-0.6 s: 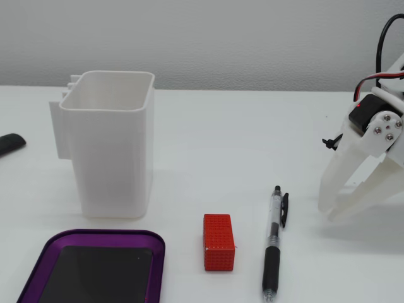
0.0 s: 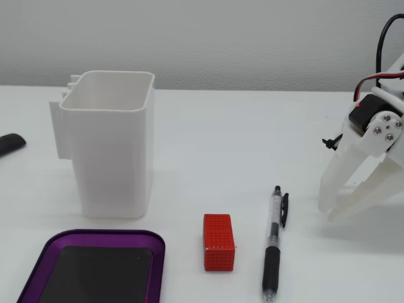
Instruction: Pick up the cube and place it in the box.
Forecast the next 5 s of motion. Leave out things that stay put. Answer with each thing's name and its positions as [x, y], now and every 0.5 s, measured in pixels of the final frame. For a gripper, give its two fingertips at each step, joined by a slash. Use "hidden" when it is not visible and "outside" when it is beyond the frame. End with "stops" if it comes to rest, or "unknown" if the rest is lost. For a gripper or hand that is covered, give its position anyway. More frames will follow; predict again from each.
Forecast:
red block: [218, 242] [218, 242] [218, 242] [218, 242] [218, 242] [222, 242] [216, 215] [170, 168] [143, 238] [111, 268] [90, 269]
white robot gripper: [323, 210]/[330, 219] [280, 215]/[307, 222] [238, 220]/[284, 224] [197, 223]/[259, 227] [184, 228]/[245, 235] [199, 240]/[249, 244] [197, 214]/[236, 217] [149, 158]/[198, 172] [119, 232]/[170, 239] [88, 263]/[137, 270] [84, 237]/[132, 250]

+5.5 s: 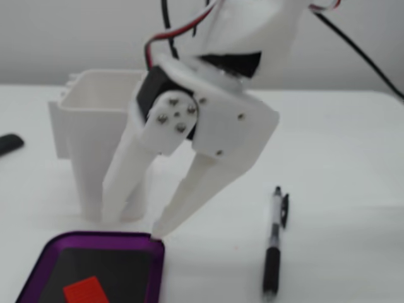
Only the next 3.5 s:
white robot gripper: [109, 223]/[156, 237] [249, 98]/[292, 117] [307, 150]/[335, 172] [290, 191]/[335, 218] [312, 203]/[334, 218] [326, 210]/[333, 218] stops

